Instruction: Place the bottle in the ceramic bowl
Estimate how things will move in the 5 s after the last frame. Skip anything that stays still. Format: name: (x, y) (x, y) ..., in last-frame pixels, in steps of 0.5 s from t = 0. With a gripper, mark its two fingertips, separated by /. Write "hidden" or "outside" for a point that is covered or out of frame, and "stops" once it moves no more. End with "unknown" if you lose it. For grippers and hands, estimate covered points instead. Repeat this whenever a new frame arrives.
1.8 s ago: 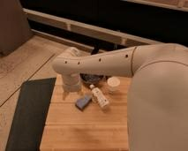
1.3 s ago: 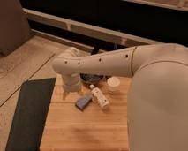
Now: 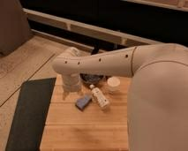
robot's right gripper: (66, 100)/(85, 98) (70, 96)/(88, 92) (79, 84)/(95, 77) (85, 85)/(101, 77) (96, 86)/(111, 78) (93, 89)/(107, 83) (91, 97)/(104, 91) (94, 99)/(107, 93) (94, 102)/(107, 98) (97, 103)/(108, 100) (101, 101)/(103, 100)

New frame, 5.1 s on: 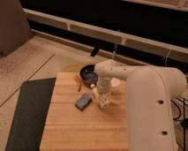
white plastic bottle: (101, 97) (91, 90) (89, 78) (98, 68) (102, 65) (102, 65) (97, 62) (90, 63) (90, 68) stops
robot's right gripper: (101, 99)/(102, 99) (92, 94)/(92, 93) (94, 81)/(95, 80) (102, 72)/(103, 71) (105, 69)/(106, 68) (105, 69)/(105, 68) (100, 64)/(101, 63) (93, 66)/(94, 66) (92, 72)/(94, 71) stops

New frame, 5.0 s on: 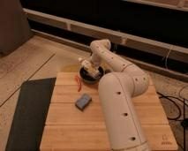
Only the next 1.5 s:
robot's right gripper: (92, 72)/(93, 70) (89, 74)/(96, 69) (87, 75)/(98, 67) (87, 75)/(98, 67)

